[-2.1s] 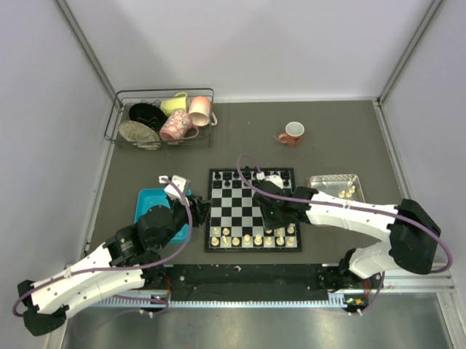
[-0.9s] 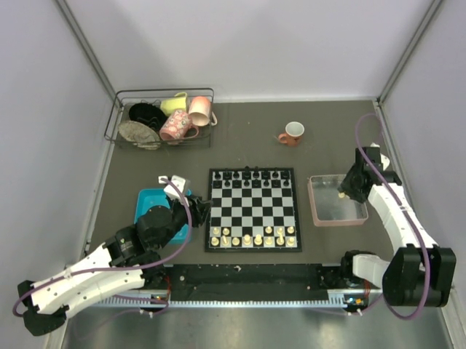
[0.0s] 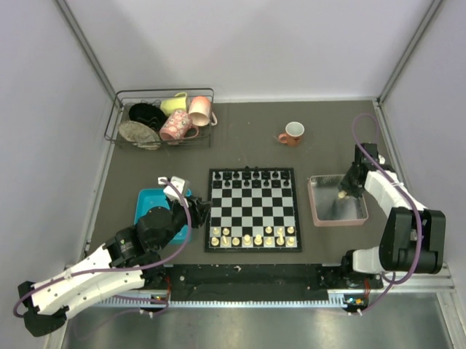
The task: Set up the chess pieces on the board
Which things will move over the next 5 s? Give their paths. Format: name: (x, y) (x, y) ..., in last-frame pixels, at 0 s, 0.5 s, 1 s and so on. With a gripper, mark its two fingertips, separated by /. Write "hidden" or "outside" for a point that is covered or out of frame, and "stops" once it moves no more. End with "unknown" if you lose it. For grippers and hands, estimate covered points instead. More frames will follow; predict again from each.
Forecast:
white chess pawn: (341, 194) (341, 194) (328, 187) (292, 190) (260, 215) (258, 224) (258, 228) stops
robot's right gripper: (341, 191)/(346, 194) (344, 191)/(345, 191) (342, 185)/(342, 186) (282, 188)/(283, 188) (260, 213)/(260, 213) (258, 220)/(258, 220) (259, 225)/(260, 225) (258, 227)/(258, 227) (258, 227)/(258, 227) (256, 228)/(260, 227) (254, 226)/(259, 224)

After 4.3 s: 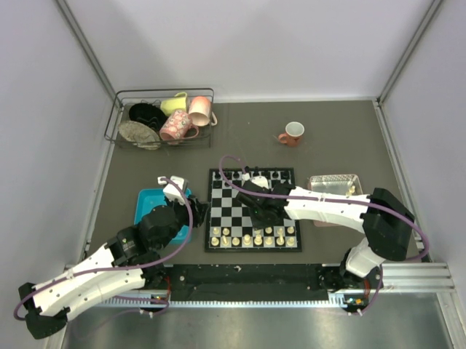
white chess pawn: (349, 194) hidden hidden hidden hidden (349, 194) (349, 194) (347, 194) (315, 200) (271, 212) (246, 223)
robot's left gripper: (198, 200)/(208, 203) (197, 200)/(208, 203) (196, 199)/(207, 202) (197, 200)/(208, 203) (198, 201)/(209, 205) (199, 201)/(210, 205) (199, 201)/(210, 205) (199, 201)/(210, 205) (200, 201)/(211, 204) (187, 194)/(198, 194) (185, 196)/(196, 196)
robot's right gripper: (257, 227)/(259, 227) (255, 227)/(260, 226) (275, 198)/(282, 199) (344, 188)/(350, 193) (348, 190)/(354, 195) (349, 190)/(354, 194) (349, 190)/(353, 192) (350, 191)/(351, 192) (312, 169)/(313, 169) (255, 203)/(256, 203) (245, 222)/(246, 222)

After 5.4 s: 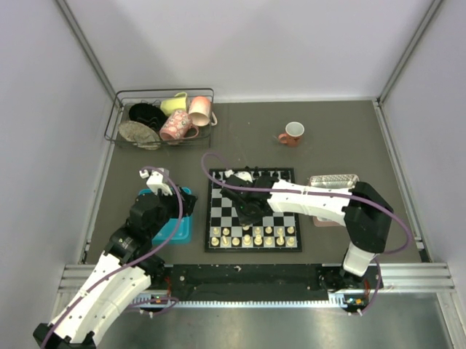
robot's right gripper: (245, 224)/(246, 224) (246, 225)/(247, 225) (247, 228)/(248, 227) (245, 229)/(249, 227) (243, 227)/(249, 225) (300, 181)/(308, 183) (346, 184)/(353, 189) (354, 185)/(361, 190) (353, 185)/(357, 189) (353, 189)/(354, 189) (341, 184)/(342, 184)

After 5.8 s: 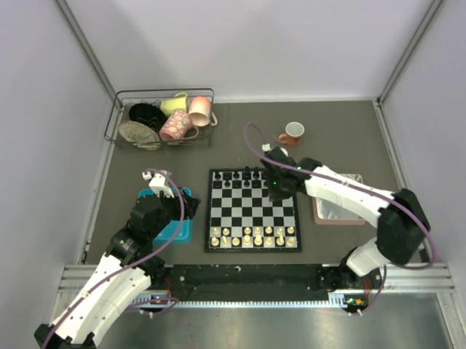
white chess pawn: hidden hidden hidden (264, 209) (264, 209) (264, 209) (254, 216) (239, 227) (238, 229) stops
robot's right gripper: (271, 199)/(273, 198) (262, 210)/(265, 209) (262, 208)/(267, 207) (262, 206)/(266, 205) (261, 204)/(264, 204) (262, 204)/(264, 204) (255, 206)/(256, 206) (237, 223)/(238, 223) (237, 229)/(238, 228) stops

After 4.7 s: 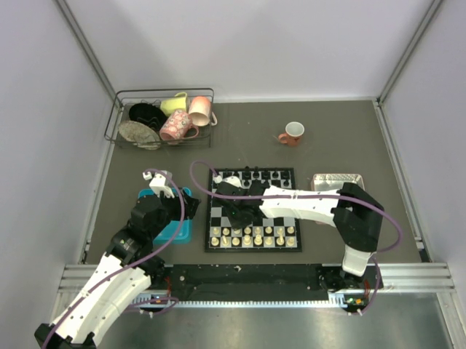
robot's left gripper: (187, 199)/(199, 200) (187, 199)/(199, 200) (187, 199)/(200, 200) (185, 199)/(200, 200) (174, 189)/(195, 187) (162, 185)/(186, 179) (153, 188)/(178, 180) (151, 189)/(177, 180) (154, 191)/(180, 183) (156, 191)/(182, 185) (153, 194)/(178, 187)
robot's right gripper: (236, 227)/(237, 227) (236, 227)/(237, 227) (234, 228)/(239, 226) (233, 211)/(244, 208) (269, 191)/(289, 188) (292, 183)/(312, 184) (307, 174)/(325, 179) (320, 170)/(338, 177) (330, 172)/(352, 183) (329, 182)/(352, 192) (331, 185)/(354, 194)

